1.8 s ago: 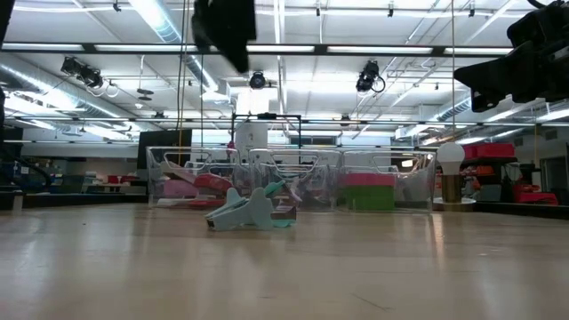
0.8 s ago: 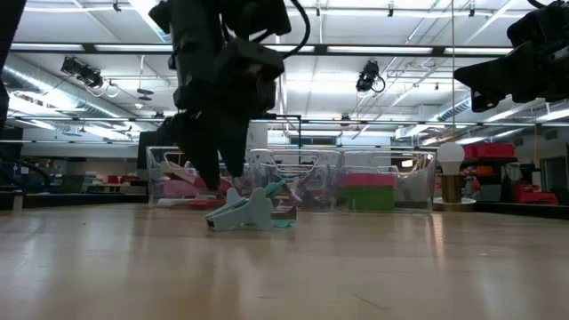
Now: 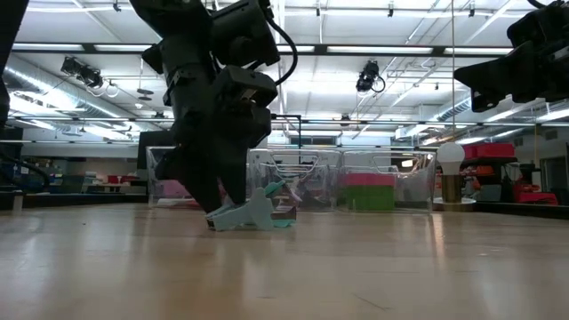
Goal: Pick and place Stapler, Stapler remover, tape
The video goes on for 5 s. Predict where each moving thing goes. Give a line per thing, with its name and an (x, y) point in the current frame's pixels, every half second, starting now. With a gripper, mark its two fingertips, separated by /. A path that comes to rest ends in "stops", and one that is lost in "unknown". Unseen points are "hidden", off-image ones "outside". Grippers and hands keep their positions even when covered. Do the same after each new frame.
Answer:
grey-blue staple remover: (242, 212) (242, 212) (242, 212) (242, 212) (242, 212) (242, 212) (242, 212) (242, 212) (265, 184) (293, 150) (322, 116)
robot's left gripper: (220, 218)/(241, 201) (225, 209)/(242, 193) (226, 197)/(243, 180) (229, 195)/(245, 179) (236, 200)/(254, 183) (226, 203)/(244, 185) (227, 202)/(241, 187) (231, 198)/(237, 192) (234, 195)/(235, 194) (238, 186)/(238, 186) (305, 109)/(305, 109)

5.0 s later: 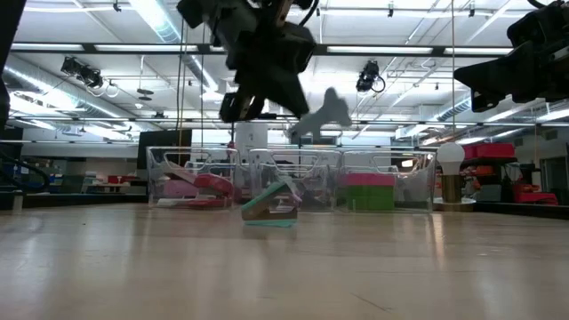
grey-blue staple remover: (322, 116) (331, 109) (332, 108) (304, 131) (295, 133) (287, 138) (287, 154) (288, 170) (291, 188) stops
robot's left gripper: (305, 109)/(305, 109) (336, 79)/(336, 79) (318, 104)/(318, 104) (294, 123)/(294, 123) (280, 128)/(280, 128) (278, 132)/(278, 132) (277, 154)/(277, 154) (278, 156)/(279, 155) (275, 157)/(283, 152) (274, 156)/(285, 150) (278, 125)/(288, 116)

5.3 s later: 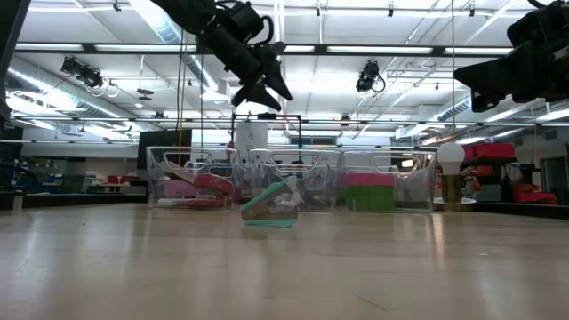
robot's left gripper: (282, 108)/(291, 98) (282, 109)/(290, 99) (267, 116)/(272, 107) (259, 109)/(258, 96) (249, 93)/(245, 74) (245, 85)/(235, 65) (246, 129)/(235, 114) (246, 168)/(236, 157) (242, 189)/(235, 183) (253, 184)/(248, 176) (262, 190)/(258, 184)

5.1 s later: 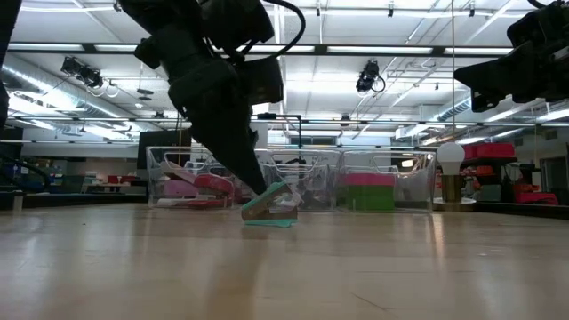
teal staple remover: (269, 206) (269, 206) (269, 206) (269, 206) (269, 206) (270, 206) (273, 201) (295, 169) (317, 130) (306, 130) (294, 130)
robot's left gripper: (265, 191)/(262, 185) (256, 203)/(250, 199) (257, 212)/(251, 210) (262, 209)/(259, 207) (261, 209)/(260, 208) (261, 209)/(260, 208) (261, 209)/(260, 208) (287, 173)/(288, 172) (321, 121)/(322, 120) (296, 131)/(298, 131) (288, 134)/(289, 133)

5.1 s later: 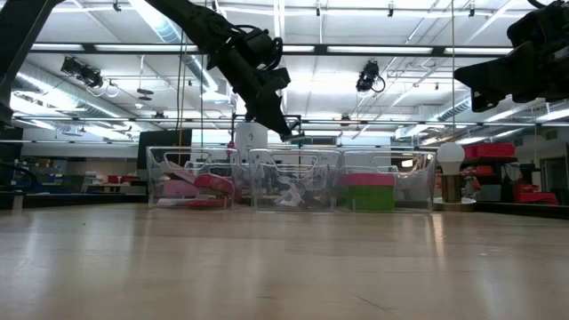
teal staple remover: (292, 130) (287, 146) (283, 182) (281, 187) (281, 193) stops
robot's left gripper: (288, 134)/(289, 133) (285, 148)/(286, 147) (279, 183)/(281, 182) (280, 183)/(283, 182) (278, 177)/(285, 175) (296, 142)/(302, 138) (308, 136)/(311, 134) (307, 120)/(308, 120) (295, 118)/(295, 118) (305, 82)/(305, 82) (340, 39)/(340, 39)

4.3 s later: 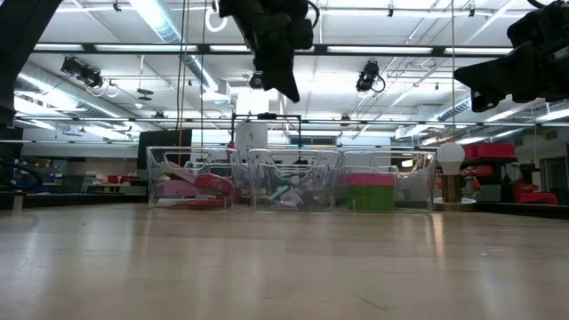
robot's left gripper: (298, 99)/(298, 99) (323, 59)/(323, 58) (347, 36)/(347, 36) (316, 47)/(316, 47) (223, 59)/(223, 59) (193, 45)/(193, 45) (180, 40)/(180, 40) (163, 42)/(163, 42) (152, 31)/(152, 31) (145, 33)/(145, 33) (141, 31)/(141, 31)

